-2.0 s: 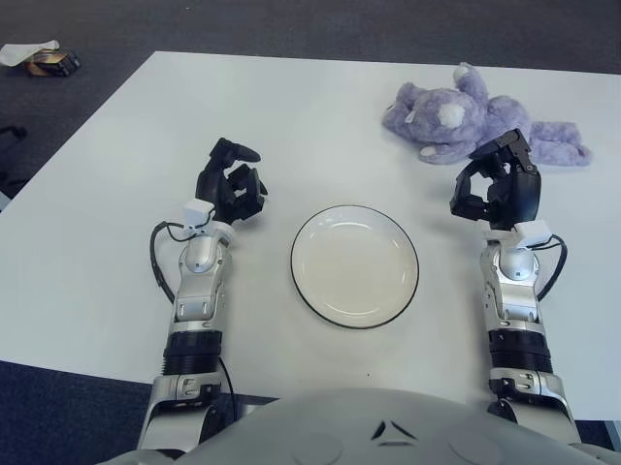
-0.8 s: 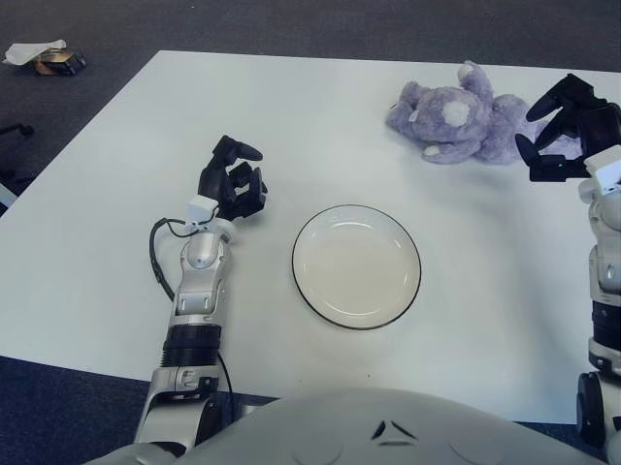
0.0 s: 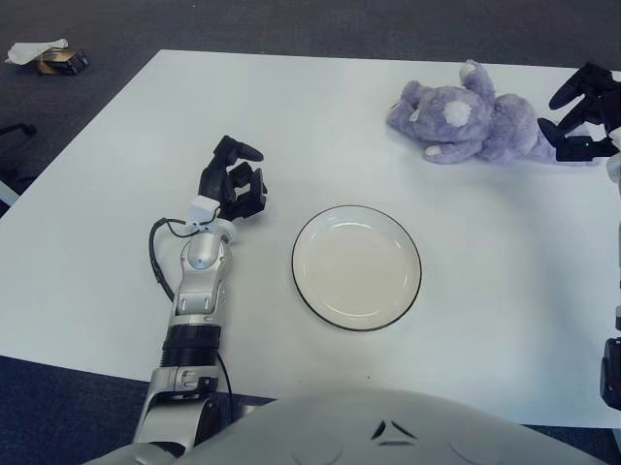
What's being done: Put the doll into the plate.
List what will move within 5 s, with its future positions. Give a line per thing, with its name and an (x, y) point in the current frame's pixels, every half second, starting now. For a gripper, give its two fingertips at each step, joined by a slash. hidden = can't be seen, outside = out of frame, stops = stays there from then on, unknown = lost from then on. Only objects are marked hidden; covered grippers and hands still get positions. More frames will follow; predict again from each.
left gripper: (260, 169)/(263, 158) (261, 170)/(264, 159) (262, 171)/(265, 161) (263, 172)/(266, 162) (265, 173)/(268, 164) (267, 176)/(270, 166) stops
right gripper: (539, 119)/(550, 107) (537, 105)/(551, 88) (527, 101)/(541, 73) (519, 101)/(530, 65) (505, 106)/(510, 71) (495, 108)/(496, 77) (487, 117)/(490, 86) (482, 124)/(488, 92) (478, 128)/(487, 96) (475, 132)/(484, 99) (472, 136)/(481, 102)

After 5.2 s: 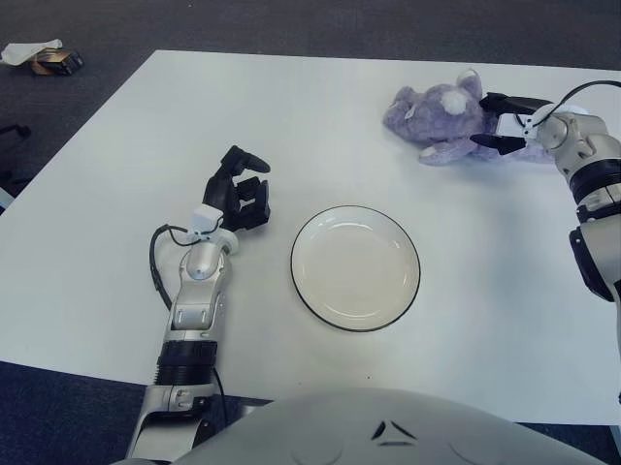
purple plush bunny doll: (481, 124) (480, 127) (479, 130) (480, 132) (480, 136) (479, 139) (471, 140) (461, 132) (442, 113) (429, 96) (421, 92)
left gripper: (266, 180)/(270, 171) (266, 180)/(270, 169) (267, 179)/(270, 167) (268, 179)/(271, 166) (268, 179)/(271, 165) (269, 179)/(272, 164) (270, 181)/(272, 164) (272, 180)/(271, 162) (274, 180)/(272, 161) (280, 181)/(279, 163) (293, 180)/(291, 161)
right gripper: (471, 138)/(479, 103) (468, 144)/(478, 108) (466, 150)/(477, 114) (464, 157)/(479, 117) (467, 159)/(480, 116) (469, 161)/(480, 115) (464, 160)/(474, 114) (456, 158)/(469, 109) (442, 145)/(456, 90) (437, 130)/(450, 69) (434, 126)/(446, 63)

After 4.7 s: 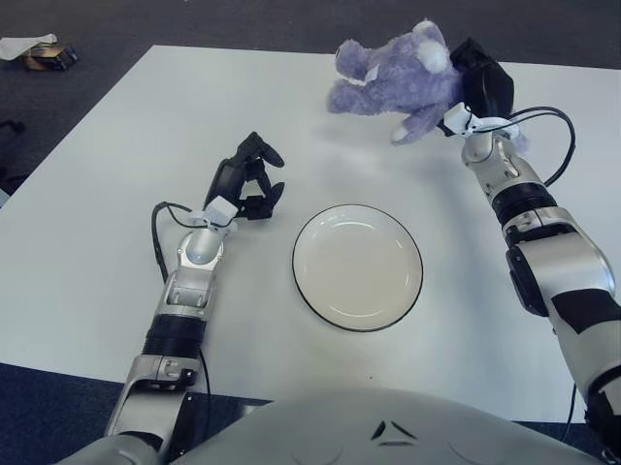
purple plush bunny doll: (426, 90) (417, 93) (414, 106) (414, 117) (422, 110) (427, 104) (433, 87) (439, 74) (442, 58) (443, 48) (444, 44)
left gripper: (283, 182)/(283, 166) (300, 179)/(296, 158) (324, 154)/(318, 119) (342, 134)/(336, 87) (351, 113)/(346, 59) (348, 110)/(344, 63) (355, 108)/(356, 68) (366, 104)/(366, 56) (379, 105)/(377, 48) (388, 118)/(384, 43) (395, 123)/(389, 45)
right gripper: (438, 125)/(449, 62) (431, 127)/(443, 64) (428, 136)/(429, 75) (428, 141)/(417, 88) (430, 133)/(408, 95) (434, 127)/(410, 92) (440, 111)/(414, 76) (446, 100)/(418, 65) (450, 82)/(420, 44) (453, 74)/(423, 35) (459, 68)/(429, 24)

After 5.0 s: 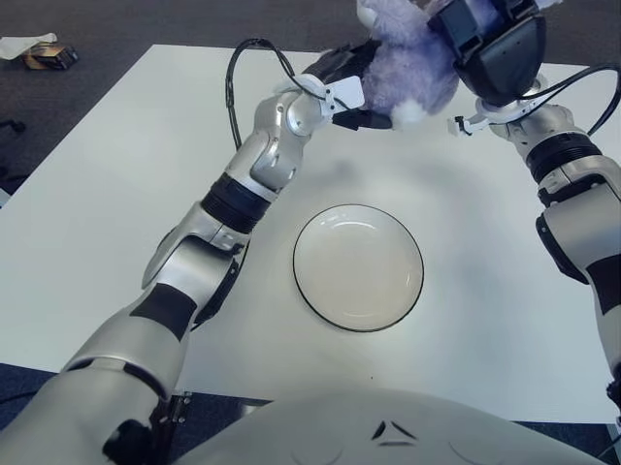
purple plush bunny doll: (444, 44) (446, 41) (448, 41) (452, 39) (455, 37) (453, 37) (451, 40) (449, 43) (445, 46) (440, 54) (434, 62)
left gripper: (395, 123)/(389, 45) (386, 129)/(385, 34) (379, 132)/(382, 34) (384, 133)/(388, 31) (397, 127)/(397, 28) (406, 123)/(400, 31) (409, 120)/(400, 35) (407, 115)/(397, 38) (399, 110)/(390, 43) (392, 113)/(386, 46) (386, 116)/(381, 49)
right gripper: (459, 68)/(429, 24) (463, 63)/(435, 12) (464, 63)/(437, 7) (467, 62)/(442, 3) (468, 60)/(444, 0) (467, 60)/(442, 2) (466, 60)/(440, 6) (466, 61)/(439, 8) (463, 61)/(436, 8) (457, 77)/(435, 11) (451, 92)/(434, 15)

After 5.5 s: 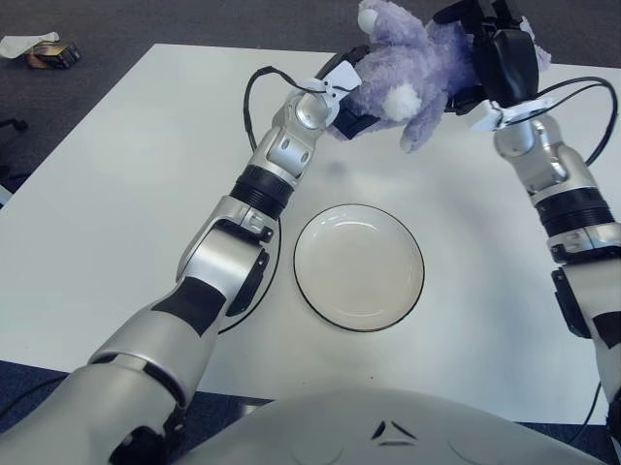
purple plush bunny doll: (429, 70) (415, 76) (401, 83) (377, 97) (354, 107) (347, 99) (353, 99) (356, 97) (361, 94) (363, 93) (366, 94)
left gripper: (379, 118)/(376, 52) (367, 121)/(370, 55) (356, 123)/(364, 58) (340, 122)/(359, 68) (325, 116)/(355, 78) (323, 106)/(359, 78) (329, 105)/(367, 80) (332, 102)/(373, 77) (337, 97)/(379, 69) (340, 95)/(382, 66) (345, 95)/(388, 67)
right gripper: (445, 108)/(433, 18) (450, 106)/(449, 10) (455, 105)/(465, 2) (458, 107)/(464, 5) (459, 110)/(458, 14) (455, 116)/(450, 30) (441, 123)/(437, 45) (427, 123)/(426, 47) (421, 127)/(417, 58) (415, 128)/(408, 60) (408, 133)/(396, 70)

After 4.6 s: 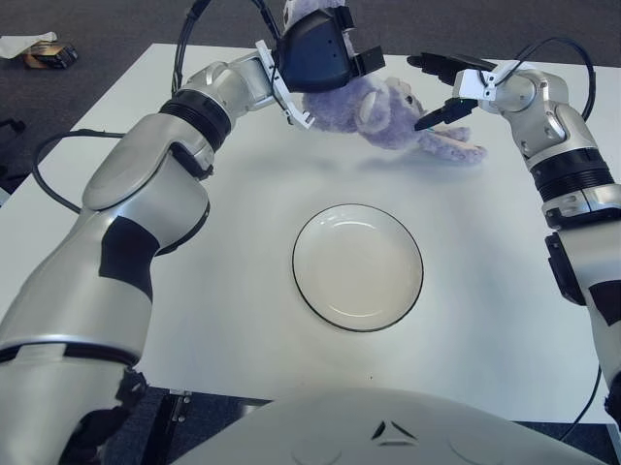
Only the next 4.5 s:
purple plush bunny doll: (364, 93) (367, 94) (372, 100) (376, 97) (381, 96) (386, 96) (391, 96) (397, 95) (401, 95) (405, 97)
left gripper: (341, 95)/(382, 66) (346, 95)/(389, 67) (350, 102)/(391, 77) (355, 99)/(397, 73) (360, 99)/(403, 72) (367, 97)/(411, 71) (374, 97)/(418, 71) (381, 97)/(426, 72) (387, 95)/(435, 68) (393, 93)/(442, 65)
right gripper: (413, 128)/(407, 60) (407, 134)/(394, 73) (402, 138)/(387, 82) (397, 135)/(387, 77) (395, 136)/(387, 77) (392, 143)/(390, 81) (393, 145)/(393, 84) (394, 147)/(400, 87) (398, 140)/(409, 81) (409, 140)/(416, 79)

